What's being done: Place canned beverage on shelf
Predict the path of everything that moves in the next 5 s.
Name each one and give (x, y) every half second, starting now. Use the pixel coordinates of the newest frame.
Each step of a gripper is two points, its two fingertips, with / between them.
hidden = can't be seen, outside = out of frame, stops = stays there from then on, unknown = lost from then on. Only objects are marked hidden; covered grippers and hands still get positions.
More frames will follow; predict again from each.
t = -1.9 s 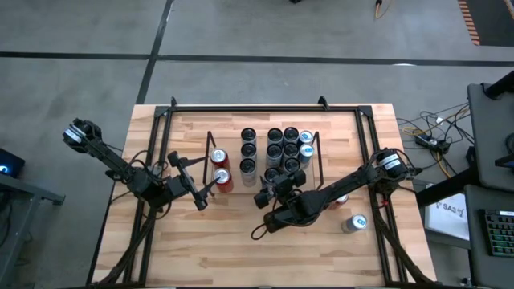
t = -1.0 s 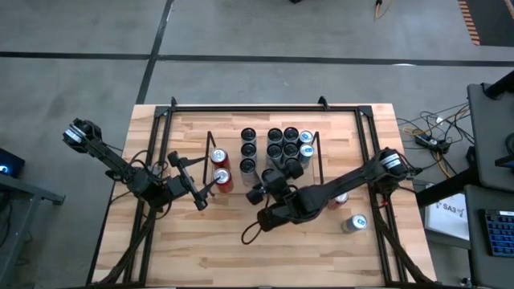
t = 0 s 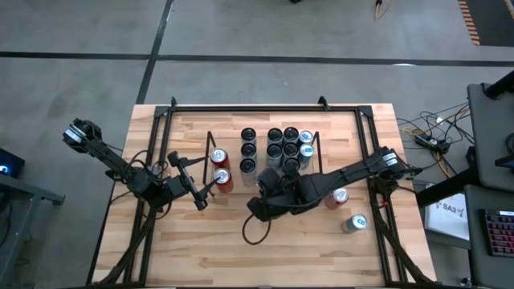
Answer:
robot's right gripper: (261, 183)/(261, 183) (264, 179)/(264, 179) (265, 174)/(265, 174) (263, 170)/(263, 170) (265, 167)/(265, 167) (266, 168)/(266, 168) (266, 169)/(266, 169) (274, 166)/(274, 166) (289, 168)/(289, 168) (289, 173)/(289, 173) (288, 173)/(288, 173)

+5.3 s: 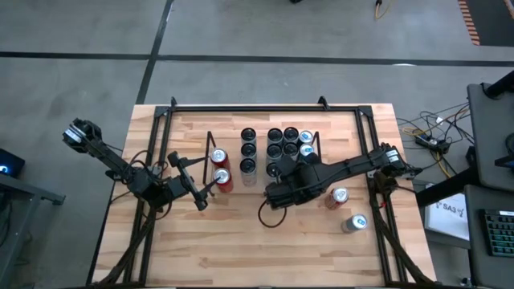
robot's right gripper: (288, 171)/(288, 171) (290, 161)/(290, 161) (293, 164)/(293, 164) (292, 167)/(292, 167) (297, 175)/(297, 175) (306, 181)/(306, 181) (303, 176)/(303, 176) (301, 171)/(301, 171) (297, 150)/(297, 150) (291, 140)/(291, 140) (290, 148)/(290, 148)

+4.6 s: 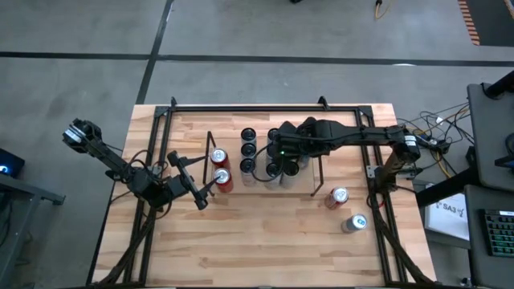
robot's left gripper: (209, 157)/(220, 175) (209, 157)/(220, 175) (209, 157)/(220, 175) (208, 156)/(219, 174) (226, 187)/(233, 209) (243, 213)/(252, 234) (238, 224)/(249, 244) (234, 224)/(245, 244) stops
robot's right gripper: (289, 142)/(289, 142) (290, 149)/(290, 149) (290, 150)/(290, 150) (284, 153)/(284, 153) (296, 208)/(296, 208) (326, 232)/(326, 232) (334, 233)/(334, 233) (342, 224)/(342, 224) (357, 212)/(357, 212) (355, 216)/(364, 208) (358, 225)/(372, 214)

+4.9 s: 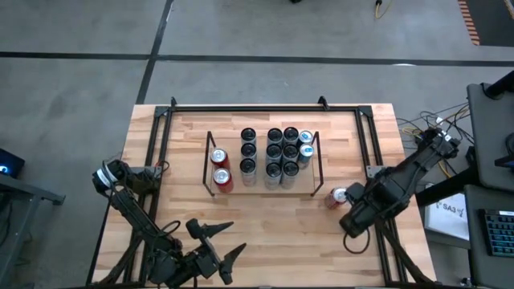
blue and silver can: hidden hidden hidden hidden (324, 230) (312, 221) (292, 205) (279, 196) (278, 195) (280, 196) (284, 197)
robot's left gripper: (233, 223)/(245, 242) (233, 223)/(245, 242) (234, 223)/(245, 243) (234, 223)/(246, 243) (233, 220)/(246, 240) (231, 203)/(243, 224) (255, 181)/(256, 205) (267, 196)/(267, 216) (276, 189)/(280, 208) (275, 187)/(278, 199) (276, 189)/(282, 201)
robot's right gripper: (356, 223)/(370, 212) (355, 227)/(369, 215) (353, 227)/(366, 215) (351, 227)/(362, 217) (346, 231)/(355, 223) (308, 224)/(314, 212) (287, 201)/(293, 188) (284, 203)/(289, 190) (284, 204)/(289, 190) (283, 204)/(289, 189) (280, 204)/(286, 185)

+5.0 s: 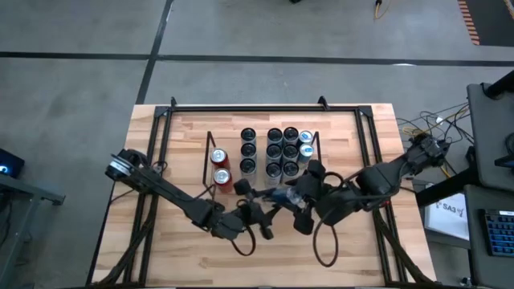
blue and silver can: (284, 197) (286, 201) (288, 204) (288, 203) (288, 202) (299, 192) (318, 177) stops
robot's left gripper: (276, 189)/(282, 201) (284, 199)/(292, 212) (283, 197)/(291, 209) (285, 198)/(292, 210) (285, 195)/(293, 207) (277, 192)/(293, 212) (261, 189)/(277, 207) (230, 179)/(241, 197) (224, 175)/(235, 193) stops
robot's right gripper: (280, 204)/(286, 185) (294, 205)/(295, 184) (307, 222)/(308, 202) (294, 210)/(297, 190) (286, 207)/(288, 188) (294, 201)/(295, 186) (312, 181)/(314, 167) stops

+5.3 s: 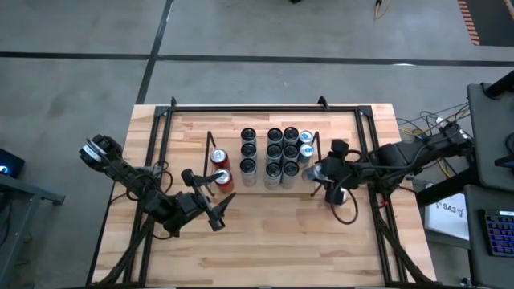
robot's right gripper: (313, 179)/(314, 165) (307, 179)/(308, 166) (304, 182)/(305, 170) (302, 182)/(304, 169) (301, 182)/(303, 165) (301, 172)/(305, 154) (305, 136)/(307, 131) (308, 131)/(308, 131) (308, 137)/(308, 137) stops

